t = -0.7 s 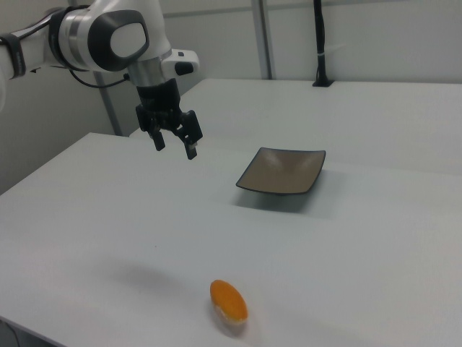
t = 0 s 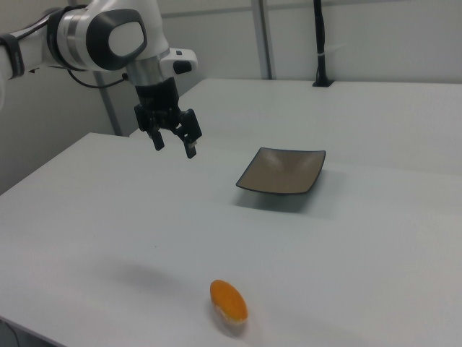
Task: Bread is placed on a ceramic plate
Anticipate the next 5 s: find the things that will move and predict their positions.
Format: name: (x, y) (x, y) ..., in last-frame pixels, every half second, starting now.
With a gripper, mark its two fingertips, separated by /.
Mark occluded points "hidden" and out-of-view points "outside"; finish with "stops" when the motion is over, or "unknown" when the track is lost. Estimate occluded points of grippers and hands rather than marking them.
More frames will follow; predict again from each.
orange bread roll: (229, 303) (229, 303) (229, 303) (229, 303) (229, 303) (231, 302) (234, 293) (239, 268) (246, 226) (255, 182) (262, 175)
gripper: (192, 156)/(163, 149) (202, 164)/(164, 166) (220, 206)/(176, 217) (243, 254)/(203, 271) (250, 273)/(211, 290) (252, 291)/(213, 307) (242, 301)/(227, 307) (243, 293)/(234, 297) (247, 227)/(239, 229) (262, 171)/(255, 172) (270, 154)/(261, 153)

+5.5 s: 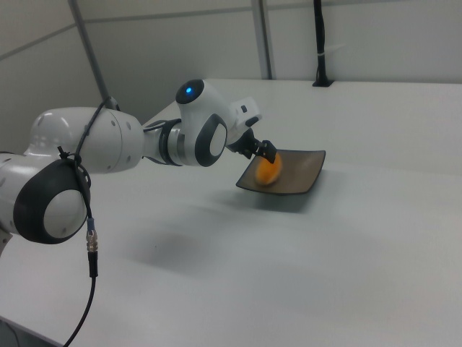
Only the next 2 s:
orange bread roll: (269, 168) (277, 169) (286, 169) (290, 169) (290, 169)
gripper: (273, 161)/(253, 158) (277, 160)/(251, 155) (269, 180)/(244, 175) (233, 177)/(205, 173) (197, 154)/(167, 148)

